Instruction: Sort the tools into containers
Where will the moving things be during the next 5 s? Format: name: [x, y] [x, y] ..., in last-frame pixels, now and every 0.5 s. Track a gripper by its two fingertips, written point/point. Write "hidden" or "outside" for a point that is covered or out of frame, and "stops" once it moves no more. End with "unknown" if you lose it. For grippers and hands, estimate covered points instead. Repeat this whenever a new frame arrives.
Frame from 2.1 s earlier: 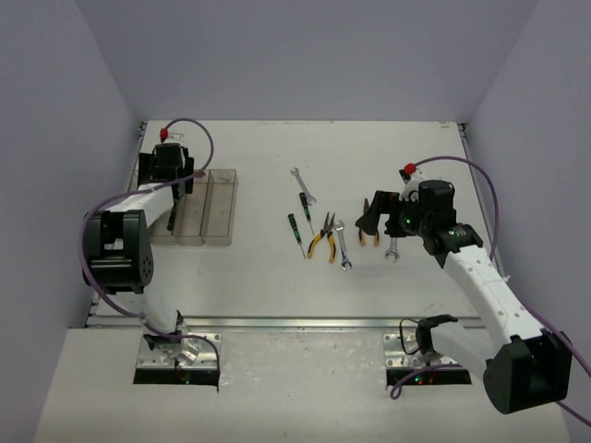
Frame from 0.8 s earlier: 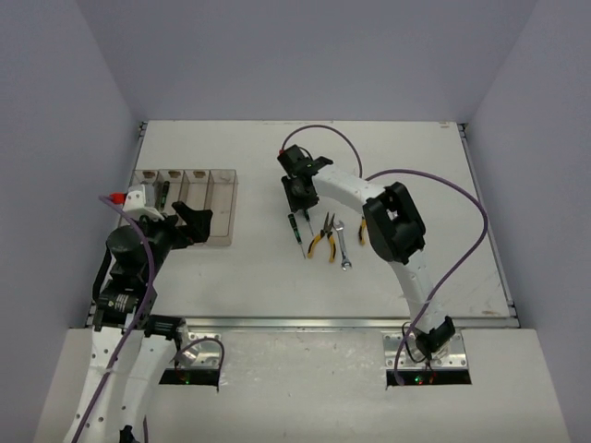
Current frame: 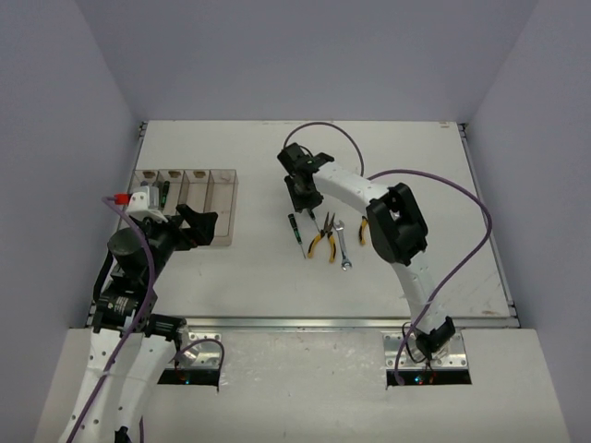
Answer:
green-black screwdriver: [310, 212] [312, 212] [313, 212] [302, 214] [285, 218] [278, 211] [258, 157] hidden hidden hidden [168, 201]
robot's left gripper: [186, 214]/[217, 213] [188, 215]/[219, 214] [190, 215]/[221, 215] [234, 207]/[251, 212] [273, 208]/[280, 215] [283, 205]/[283, 206] [208, 131]/[211, 131] [158, 165]/[161, 165] [152, 185]/[178, 189] [214, 142]/[248, 136] [270, 227]/[298, 220]
robot's right gripper: [302, 209]/[309, 207] [310, 210]/[317, 207] [313, 211]/[314, 211] [303, 212]/[304, 211] [287, 225]/[287, 224] [283, 227]/[284, 225] [344, 219]/[371, 214] [364, 220]/[392, 219] [361, 223]/[388, 221] [363, 223]/[391, 224] [366, 225]/[394, 229]

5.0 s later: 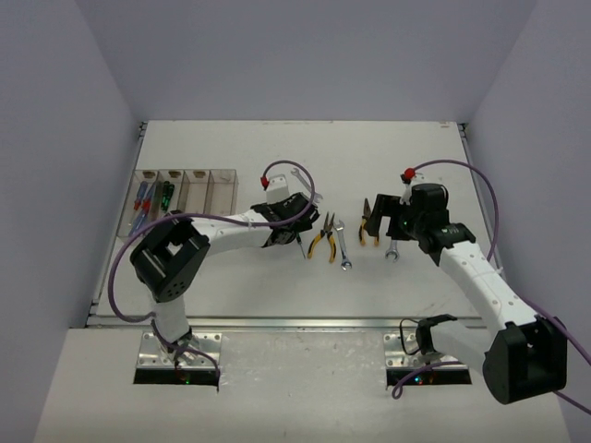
green-black screwdriver: [296, 234] [296, 234] [293, 234] hidden hidden hidden [175, 204] stops
yellow-handled pliers: [368, 225] [368, 225] [368, 225] [368, 225] [368, 225] [368, 225] [368, 225] [368, 225] [367, 224] [364, 222] [348, 221]
robot's left gripper: [269, 226]/[298, 220] [285, 228]/[296, 225] [281, 206]/[282, 206] [166, 149]/[168, 149] [162, 172]/[171, 175] [141, 142]/[177, 138] [156, 203]/[190, 192] [174, 214]/[207, 209] [183, 214]/[215, 211] [185, 214]/[217, 212] [213, 211]/[240, 213]
robot's right gripper: [366, 225]/[394, 228] [366, 227]/[394, 230] [366, 227]/[394, 230] [365, 226]/[393, 228] [363, 226]/[391, 227] [364, 227]/[392, 229] [370, 228]/[399, 232] [375, 226]/[389, 226] [371, 231]/[377, 230] [372, 233]/[372, 233] [361, 228]/[361, 228]

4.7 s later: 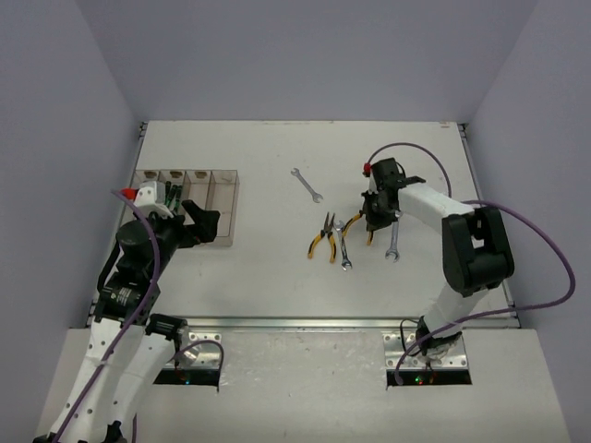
green-black screwdriver: [175, 204] [175, 204] [175, 204] [175, 204] [175, 204] [175, 204] [175, 204] hidden [161, 218] [160, 216] [164, 213]
yellow-handled pliers: [362, 221] [339, 221] [332, 224] [332, 226] [328, 230] [324, 233] [286, 202] [230, 176] [197, 192] [184, 185] [190, 190]
robot's left gripper: [187, 214]/[219, 213] [247, 223]/[264, 222] [294, 223]/[309, 228] [303, 222]/[321, 227] [313, 202]/[333, 206] [334, 209]/[335, 209] [307, 187]/[308, 187] [220, 156]/[221, 156] [195, 170]/[196, 170] [185, 160]/[186, 161] [190, 180]/[191, 180]
robot's right gripper: [370, 228]/[370, 228] [341, 231]/[341, 231] [336, 233]/[337, 233] [337, 237]/[337, 237] [332, 241]/[332, 241] [328, 243]/[328, 243] [325, 241]/[350, 230] [351, 236]/[382, 229] [350, 241]/[380, 234] [348, 244]/[377, 237] [347, 245]/[376, 238]

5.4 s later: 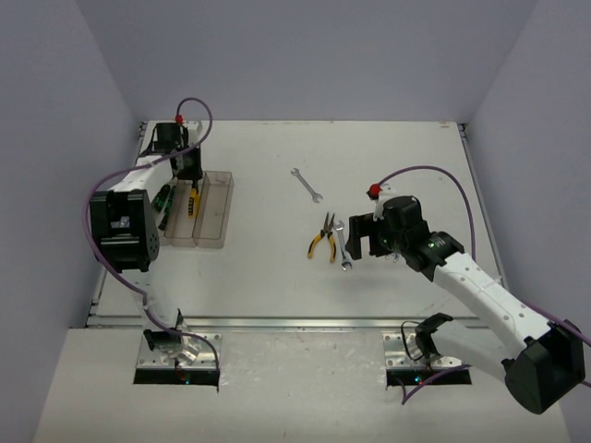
yellow-handled pliers: [194, 194] [194, 192] [196, 196] [198, 199] [196, 203] [193, 209] stops
yellow-handled pliers: [323, 238] [323, 238] [323, 238] [323, 238] [323, 238] [323, 238] [323, 238] [322, 239] [318, 237] [311, 233] [306, 234]
robot's left gripper: [201, 175]/[202, 175] [194, 169]/[195, 169] [174, 162]/[205, 159] [137, 172]/[171, 157] [186, 178]/[200, 173] [173, 170]/[205, 161] [181, 216]/[213, 210] [189, 212]/[220, 209] [239, 230]/[261, 229] [284, 226]/[299, 224] [308, 210]/[309, 209]
robot's right gripper: [347, 246]/[376, 239] [345, 248]/[374, 241] [346, 248]/[374, 240] [340, 252]/[362, 250] [341, 244]/[364, 240] [343, 255]/[359, 252] [326, 246]/[336, 245] [330, 249]/[332, 249] [327, 243]/[328, 243] [322, 244]/[323, 243] [316, 245]/[317, 244]

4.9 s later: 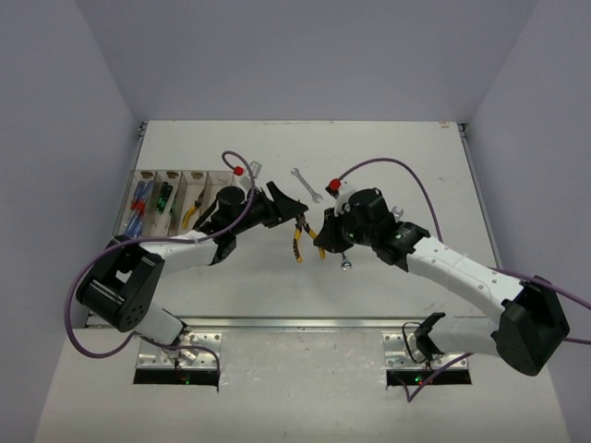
yellow-handled pliers: [307, 233] [300, 233] [224, 165] [185, 189] [192, 212] [192, 217] stops
silver wrench: [343, 245] [343, 245] [343, 245] [343, 245] [343, 245] [343, 245] [343, 245] [342, 245] [339, 245] [332, 247] [310, 245]
robot's left gripper: [299, 211]/[307, 209] [312, 209]/[312, 209] [226, 133]/[227, 133] [191, 160]/[192, 160] [193, 182]/[197, 183] [158, 129]/[193, 127] [152, 214]/[185, 200] [169, 219]/[201, 211] [177, 218]/[209, 213] [208, 218]/[234, 215] [274, 236]/[292, 232]
robot's right gripper: [315, 242]/[316, 241] [307, 249]/[329, 239] [351, 233]/[381, 229] [354, 243]/[384, 238] [353, 245]/[383, 240] [353, 246]/[383, 242] [346, 247]/[376, 247] [337, 247]/[350, 246] [340, 245]/[340, 245] [335, 247]/[335, 247] [310, 246]/[310, 246]

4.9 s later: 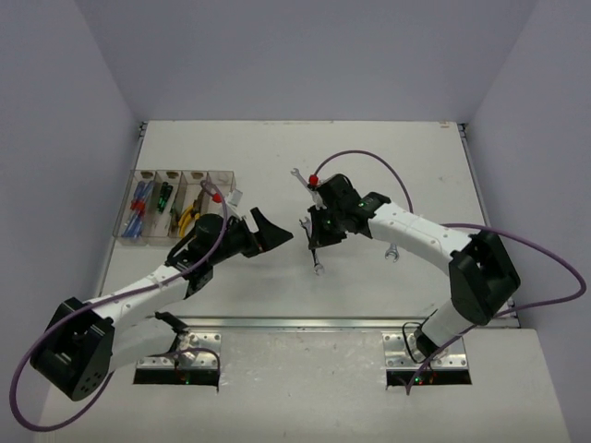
silver wrench: [312, 246] [298, 244] [282, 229] [243, 181] [218, 208] [220, 213] stops
silver wrench: [394, 234] [394, 234] [394, 234] [394, 234] [394, 234] [394, 234] [394, 234] [393, 236] [380, 241] [349, 233] [323, 241]
robot's left gripper: [273, 239]/[290, 235] [282, 228]/[294, 224] [297, 222]/[297, 222] [228, 155]/[228, 155] [205, 187]/[223, 190] [198, 184]/[233, 183] [196, 220]/[230, 221] [200, 218]/[233, 220] [201, 219]/[234, 221] [202, 220]/[235, 222] [227, 218]/[253, 220]
robot's right gripper: [313, 246]/[313, 246] [295, 245]/[295, 245] [288, 243]/[299, 239] [354, 225]/[384, 225] [359, 237]/[389, 237] [371, 233]/[401, 235] [385, 231]/[408, 235] [394, 232]/[395, 232] [379, 242]/[381, 242] [347, 227]/[348, 227] [311, 246]/[312, 246]

